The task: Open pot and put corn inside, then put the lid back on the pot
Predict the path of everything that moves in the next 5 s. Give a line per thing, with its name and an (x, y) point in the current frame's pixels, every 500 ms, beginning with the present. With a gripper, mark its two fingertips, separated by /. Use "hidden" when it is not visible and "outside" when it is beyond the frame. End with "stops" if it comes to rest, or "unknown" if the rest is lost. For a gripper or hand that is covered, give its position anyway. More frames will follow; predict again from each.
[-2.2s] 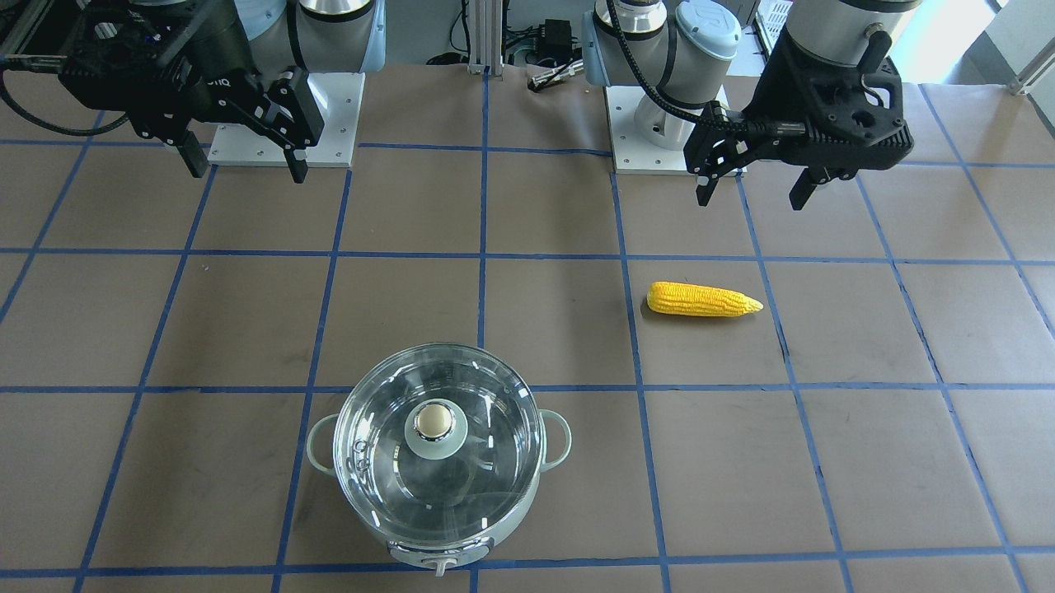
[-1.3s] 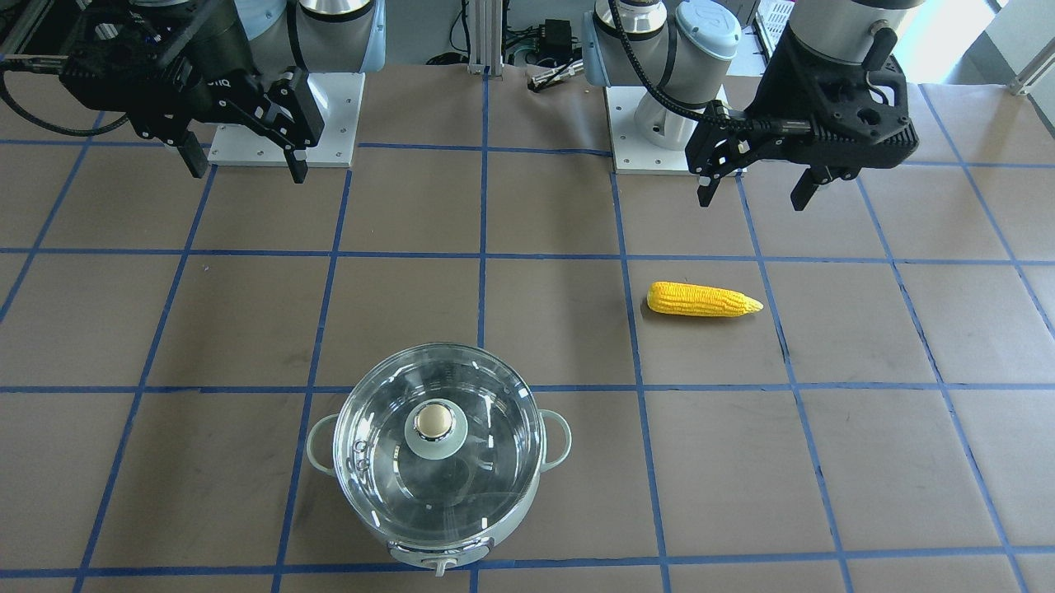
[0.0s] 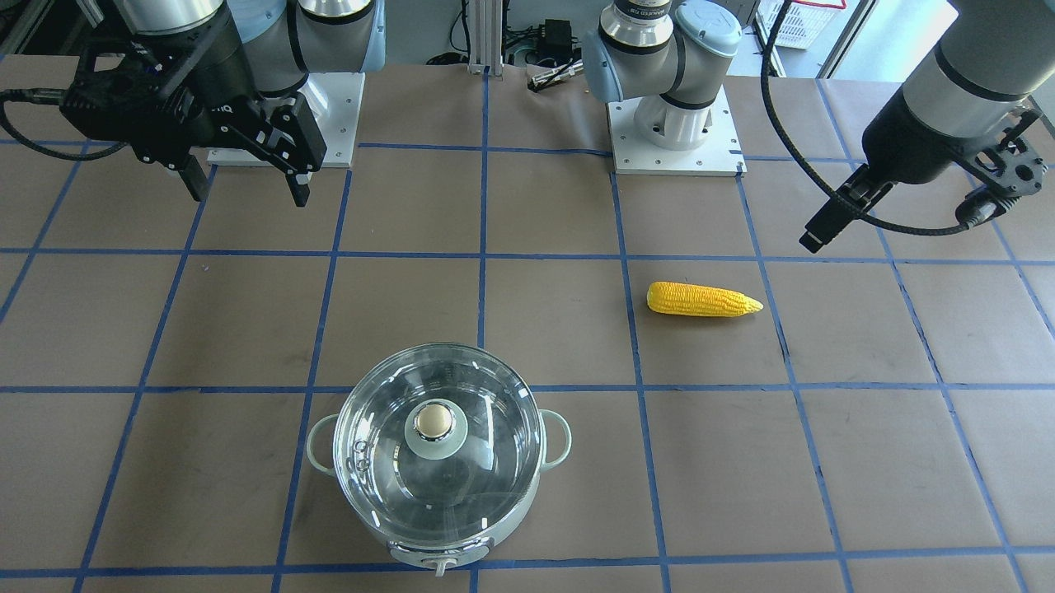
glass pot lid: (437, 443) (437, 443) (437, 443) (437, 443) (437, 443) (437, 443) (437, 443) (392, 412) (320, 317) (263, 238) (262, 230)
robot's left gripper: (853, 204)/(809, 245) (800, 177)/(791, 238) (751, 211)/(760, 273) (707, 230)/(714, 286) (698, 243)/(698, 297) (700, 256)/(699, 309) (712, 257)/(717, 309) (709, 273)/(718, 322) (702, 273)/(709, 321) (704, 264)/(709, 312) (701, 273)/(705, 309)
robot's right gripper: (301, 207)/(208, 200) (376, 327)/(286, 317) (483, 403)/(404, 393) (471, 431)/(399, 422) (465, 439)/(397, 427) (455, 441)/(409, 433) (454, 440)/(413, 433) (413, 408)/(367, 403) (308, 291)/(257, 288) (275, 213)/(225, 210) (274, 202)/(223, 200)

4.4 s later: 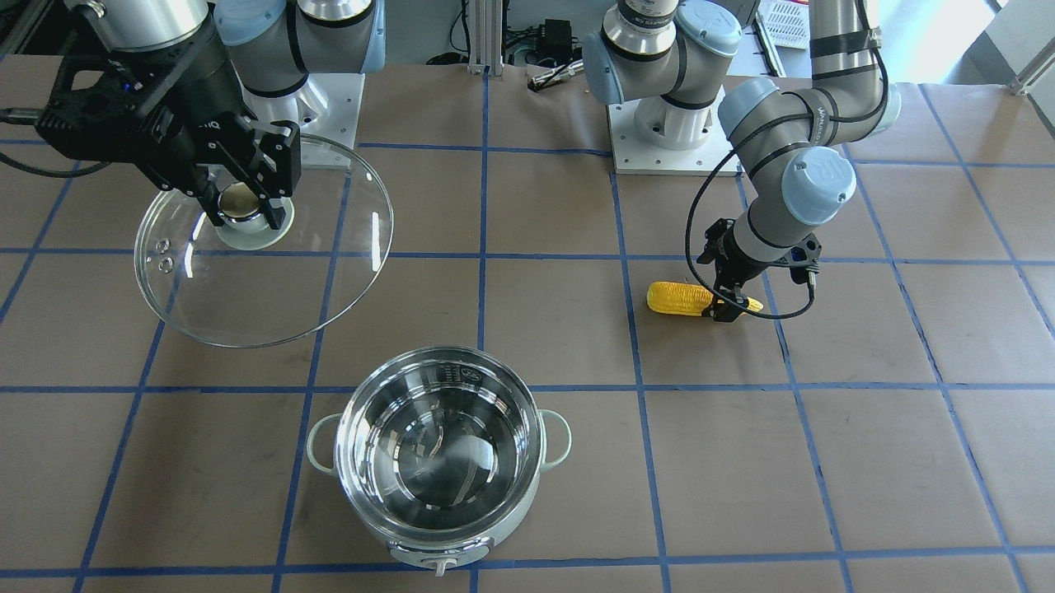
glass pot lid: (264, 241) (262, 232) (261, 223) (260, 219) (260, 219) (258, 219) (256, 219) (245, 216) (233, 213) stops
yellow corn cob: (702, 300) (701, 298) (700, 297) (708, 303) (714, 317) (623, 357) (531, 397) (489, 410) (453, 420) (443, 434) (437, 447)
robot's left gripper: (702, 265)/(708, 313) (704, 266)/(708, 311) (700, 284)/(702, 303) (719, 298)/(723, 316) (727, 304)/(732, 324) (634, 319)/(639, 341) (542, 385)/(542, 409) (493, 403)/(491, 426) (466, 412)/(462, 434) (456, 421)/(451, 445) (462, 382)/(448, 447)
robot's right gripper: (276, 224)/(226, 220) (274, 202)/(224, 200) (274, 201)/(223, 199) (274, 201)/(223, 199) (274, 201)/(223, 199) (273, 201)/(222, 199) (270, 201)/(219, 199) (247, 197)/(195, 196) stops

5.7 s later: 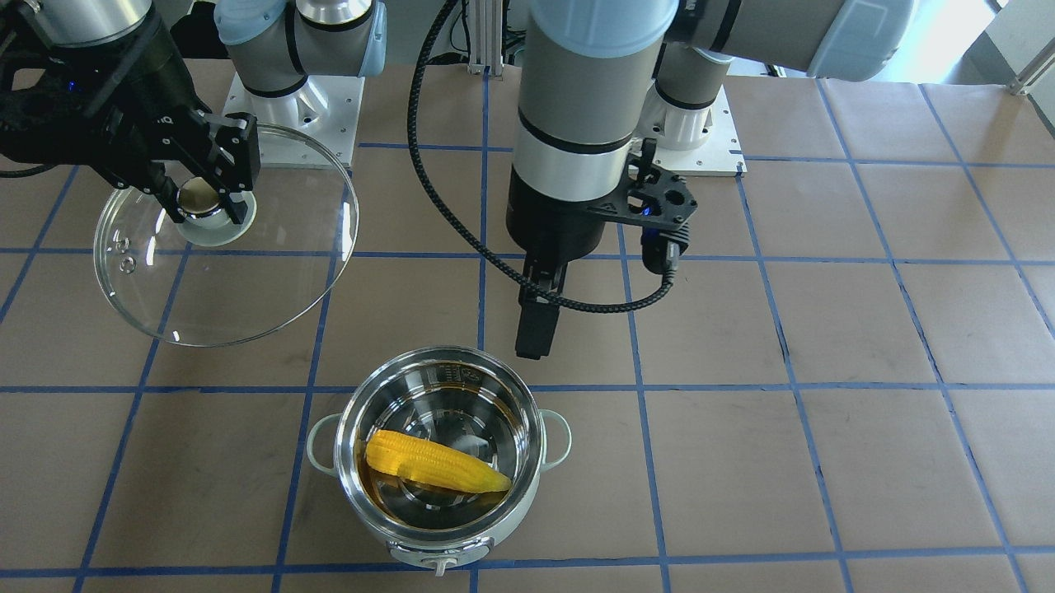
glass pot lid: (226, 236) (345, 338) (409, 405) (437, 435) stops
robot's left gripper: (544, 283)/(533, 356) (707, 245)/(709, 318) (806, 198)/(793, 257) (855, 203)/(790, 240) (836, 205)/(751, 221) (779, 193)/(694, 197) (754, 189)/(668, 184) (734, 196)/(651, 184) (730, 203)/(649, 192) stops
robot's right gripper: (239, 221)/(187, 220) (361, 325)/(311, 323) (452, 411)/(407, 408) (455, 434)/(412, 432) (455, 430)/(413, 428) (456, 431)/(414, 429) (456, 433)/(414, 432) stops

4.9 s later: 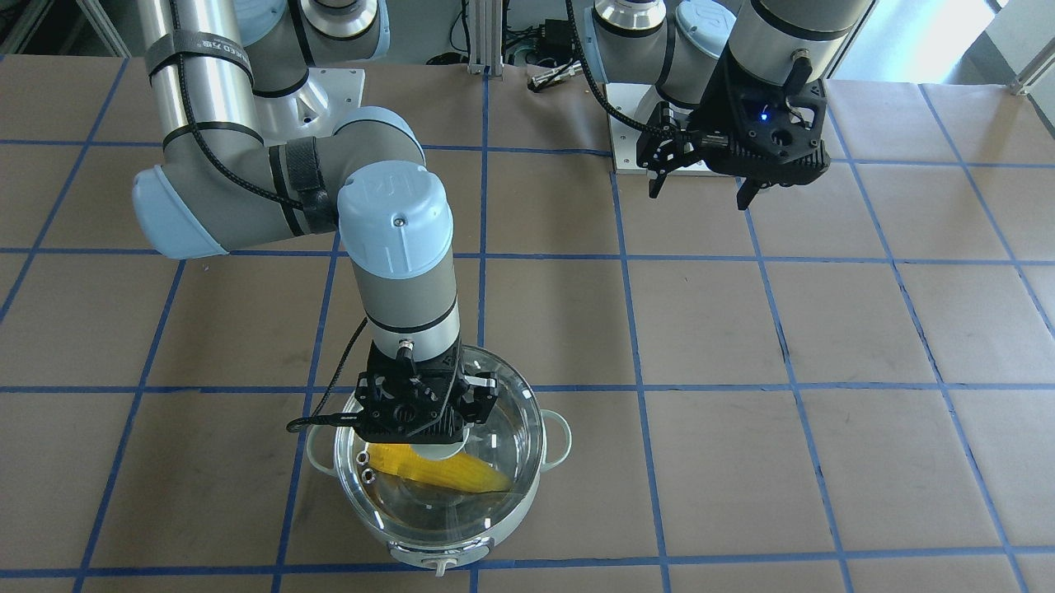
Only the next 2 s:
robot's left gripper: (736, 204)/(655, 194) (750, 209)/(669, 204) (761, 212)/(681, 214) (761, 213)/(682, 217) (773, 214)/(693, 220)
robot's right gripper: (456, 438)/(414, 437) (456, 438)/(413, 438) (464, 413)/(382, 411) (333, 262)/(245, 252) (292, 177)/(202, 167)

